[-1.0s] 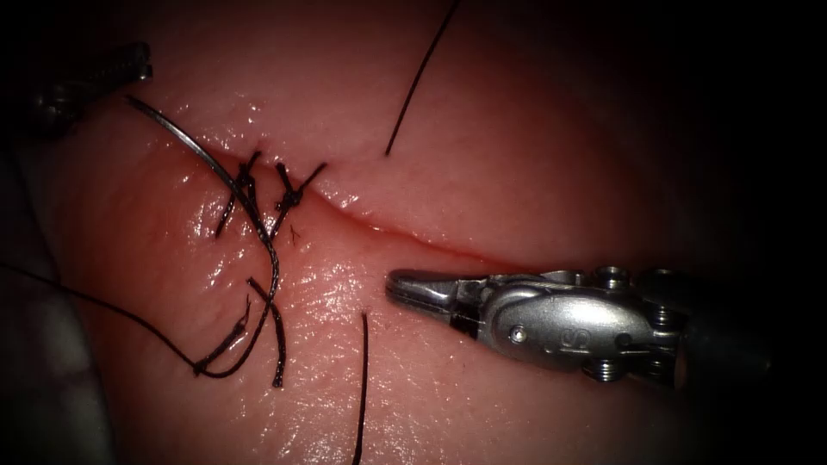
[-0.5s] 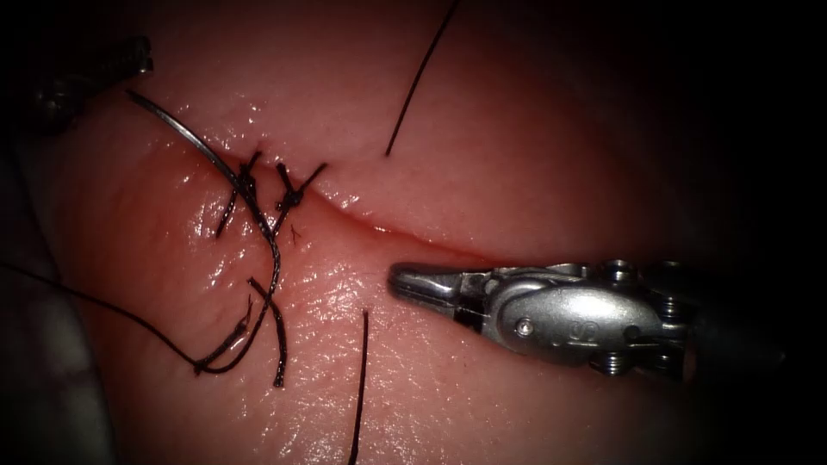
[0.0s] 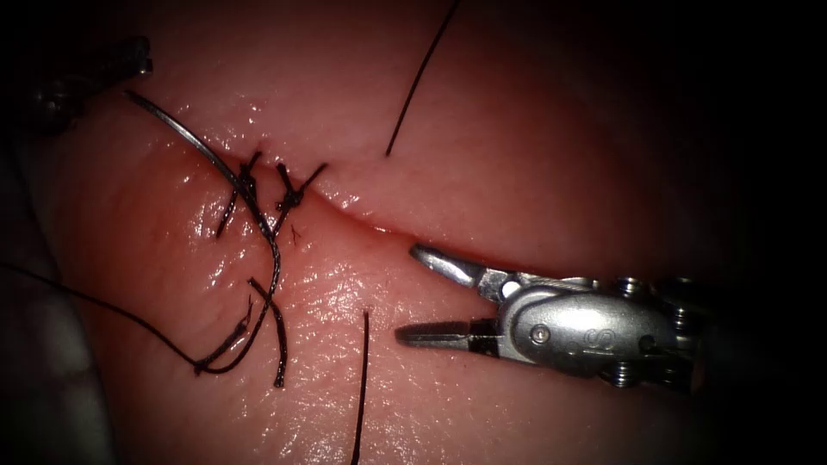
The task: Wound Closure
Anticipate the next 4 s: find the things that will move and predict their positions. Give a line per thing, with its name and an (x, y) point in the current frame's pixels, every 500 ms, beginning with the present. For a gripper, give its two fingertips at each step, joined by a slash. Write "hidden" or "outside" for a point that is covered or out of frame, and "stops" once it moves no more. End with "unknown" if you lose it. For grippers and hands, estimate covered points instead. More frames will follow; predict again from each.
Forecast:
black suture thread: (364, 346) (364, 346) (370, 353) (375, 360) (365, 369) (352, 379) (339, 388) (345, 388) (351, 387)
left gripper: (145, 44)/(149, 66) (142, 50)/(146, 74) (135, 53)/(138, 77) (128, 56)/(131, 81) (127, 57)/(130, 82) (128, 57)/(131, 82) (129, 57)/(132, 83) (128, 60)/(131, 86) (127, 64)/(131, 89)
right gripper: (412, 249)/(397, 336) (382, 280)/(371, 369) (367, 316)/(360, 370) (351, 351)/(350, 371) outside outside outside (296, 424)/(293, 463) (342, 411)/(337, 463)

